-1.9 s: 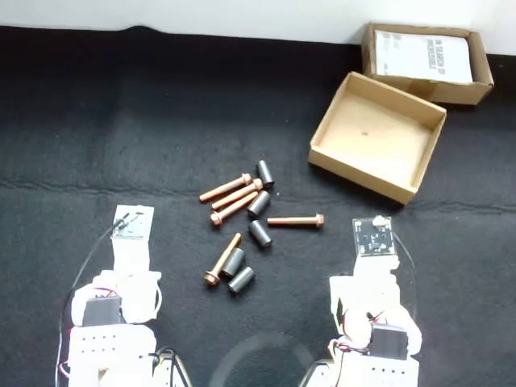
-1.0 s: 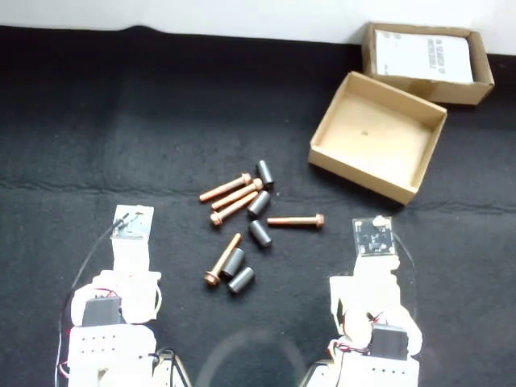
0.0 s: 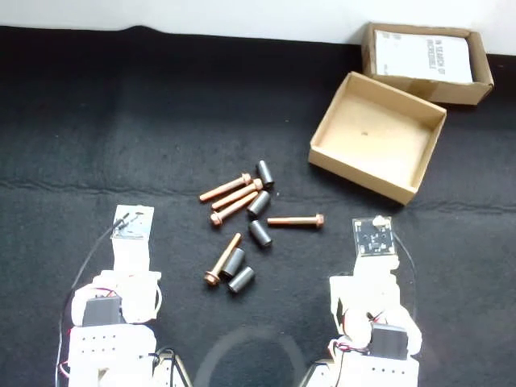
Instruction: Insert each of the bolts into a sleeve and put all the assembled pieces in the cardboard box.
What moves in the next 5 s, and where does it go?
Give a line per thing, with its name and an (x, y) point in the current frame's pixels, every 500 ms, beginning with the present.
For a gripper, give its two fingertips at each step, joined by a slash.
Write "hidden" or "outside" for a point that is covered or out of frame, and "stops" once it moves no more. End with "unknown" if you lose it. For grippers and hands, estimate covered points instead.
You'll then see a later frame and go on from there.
left gripper: (135, 268)/(143, 268) (135, 268)/(143, 268) (135, 268)/(143, 268) (135, 268)/(143, 268) (135, 268)/(143, 268) (135, 268)/(143, 268) (135, 268)/(143, 268) (135, 268)/(143, 268) (133, 266)/(143, 265) (119, 255)/(141, 253) (105, 245)/(139, 241)
right gripper: (352, 270)/(360, 270) (352, 270)/(360, 270) (352, 270)/(360, 270) (352, 270)/(360, 270) (352, 270)/(360, 270) (352, 270)/(360, 270) (352, 262)/(360, 262) (353, 228)/(361, 228) (354, 216)/(364, 216) (335, 225)/(352, 223) (316, 235)/(340, 231)

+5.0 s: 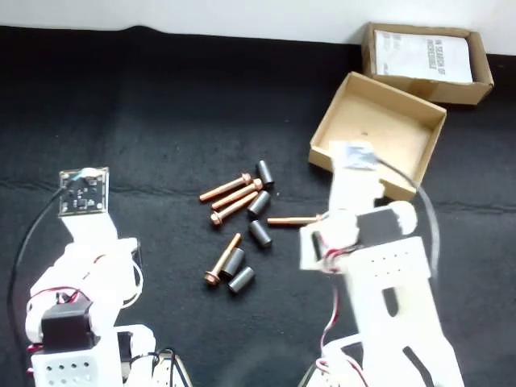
copper bolt: (223, 260) (222, 260) (222, 260) (222, 260) (222, 260) (221, 259) (221, 258) (221, 256) hidden hidden (207, 246)
left gripper: (105, 245)/(139, 241) (115, 260)/(172, 252) (122, 257)/(176, 245) (129, 261)/(178, 251) (129, 264)/(172, 252) (128, 264)/(170, 252) stops
right gripper: (316, 235)/(340, 231) (252, 257)/(282, 248) (228, 282)/(255, 264) (219, 272)/(252, 261) (228, 277)/(256, 270) (225, 280)/(253, 271) (222, 282)/(249, 272) (218, 282)/(245, 272) (213, 273)/(240, 265) (209, 266)/(236, 262) (207, 261)/(233, 260)

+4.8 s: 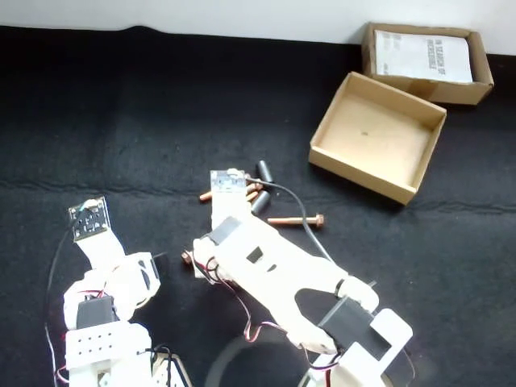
black cylindrical sleeve: hidden (212, 277) (206, 277) (198, 277) (198, 277) (195, 289) (193, 293) (193, 293) (192, 293) (187, 292) (179, 290)
left gripper: (127, 265)/(166, 253) (127, 265)/(166, 253) (127, 265)/(166, 253) (127, 265)/(166, 253) (127, 265)/(167, 253) (127, 265)/(167, 253) (127, 265)/(166, 253) (120, 254)/(159, 237) (122, 246)/(152, 226) (98, 259)/(119, 237) (94, 260)/(113, 236)
right gripper: (208, 262)/(234, 262) (204, 258)/(231, 257) (201, 257)/(228, 255) (199, 256)/(225, 253) (191, 253)/(218, 251) (189, 258)/(215, 257) (191, 272)/(213, 263) (197, 277)/(212, 260) (191, 277)/(203, 258) (187, 282)/(197, 264) (186, 275)/(195, 260)

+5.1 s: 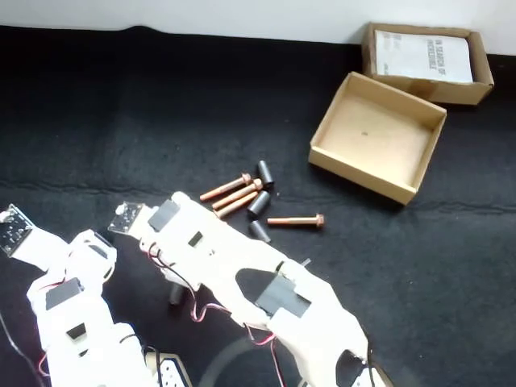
copper bolt: hidden hidden hidden hidden (204, 238) (209, 231) (213, 224) stops
left gripper: (93, 260)/(113, 235) (93, 260)/(113, 235) (126, 263)/(155, 239) (158, 267)/(197, 243) (179, 264)/(220, 240) (181, 251)/(214, 229) (184, 238)/(209, 217) (187, 232)/(208, 211) (189, 230)/(210, 209) stops
right gripper: (186, 273)/(194, 260) (197, 252)/(206, 241) (242, 237)/(254, 229) (287, 223)/(301, 216) (314, 213)/(329, 208) (314, 211)/(329, 206) (314, 210)/(328, 205) (310, 210)/(325, 205) (304, 212)/(319, 207) (299, 214)/(313, 209) (297, 215)/(311, 210)

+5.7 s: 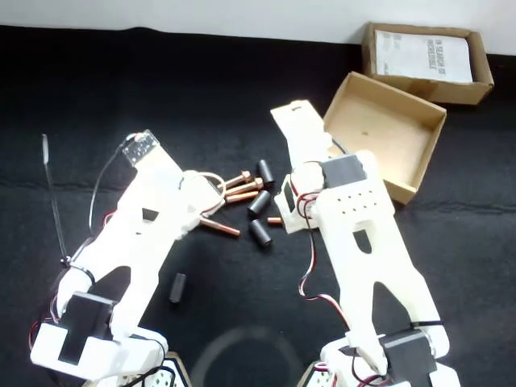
copper bolt: (214, 225) (214, 225) (214, 225) (203, 211) (192, 198) (182, 190) (178, 205) (176, 210) (177, 200) (208, 170) (250, 131)
black cylindrical sleeve: hidden hidden hidden hidden hidden hidden (221, 166) (232, 198) (254, 204) (270, 188) (273, 183)
left gripper: (193, 228)/(212, 209) (193, 228)/(209, 213) (198, 227)/(204, 216) (190, 214)/(199, 208) (183, 202)/(193, 201) (176, 194)/(188, 197) (172, 206)/(184, 208) (170, 211)/(182, 212) (170, 199)/(185, 200) (200, 169)/(217, 170) (240, 128)/(260, 130)
right gripper: (295, 215)/(310, 210) (296, 213)/(310, 208) (302, 211)/(316, 207) (283, 215)/(298, 210) (265, 218)/(280, 214) (245, 216)/(261, 211) (221, 189)/(239, 185) (221, 207)/(241, 201) (241, 210)/(263, 205) (255, 191)/(279, 189) (258, 186)/(283, 184)

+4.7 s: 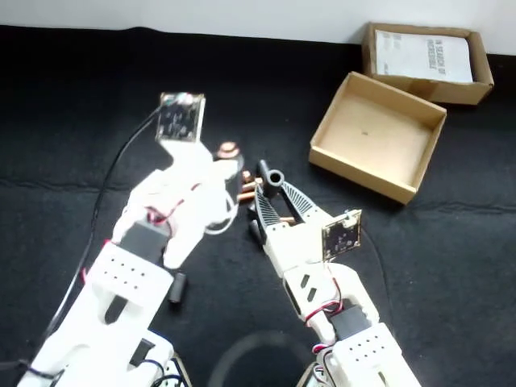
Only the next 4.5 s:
copper bolt: (228, 156) (259, 127) (274, 124) (275, 134) (270, 152) (256, 167) (211, 175) (166, 184) (155, 188) (139, 180)
black cylindrical sleeve: (273, 183) (273, 184) (273, 185) hidden hidden (282, 216) hidden hidden (289, 245) hidden
left gripper: (221, 155)/(238, 156) (249, 125)/(268, 127) (264, 122)/(284, 124) (265, 131)/(284, 134) (257, 145)/(277, 149) (242, 158)/(262, 163) (196, 168)/(216, 170) (150, 178)/(169, 177) (139, 181)/(157, 180) (122, 176)/(142, 174)
right gripper: (258, 186)/(283, 184) (258, 188)/(283, 185) (259, 190)/(283, 187) (259, 192)/(282, 188) (259, 194)/(280, 190) (262, 201)/(282, 197) (275, 229)/(295, 223) (288, 257)/(308, 249) (288, 256)/(308, 245) (285, 249)/(305, 238)

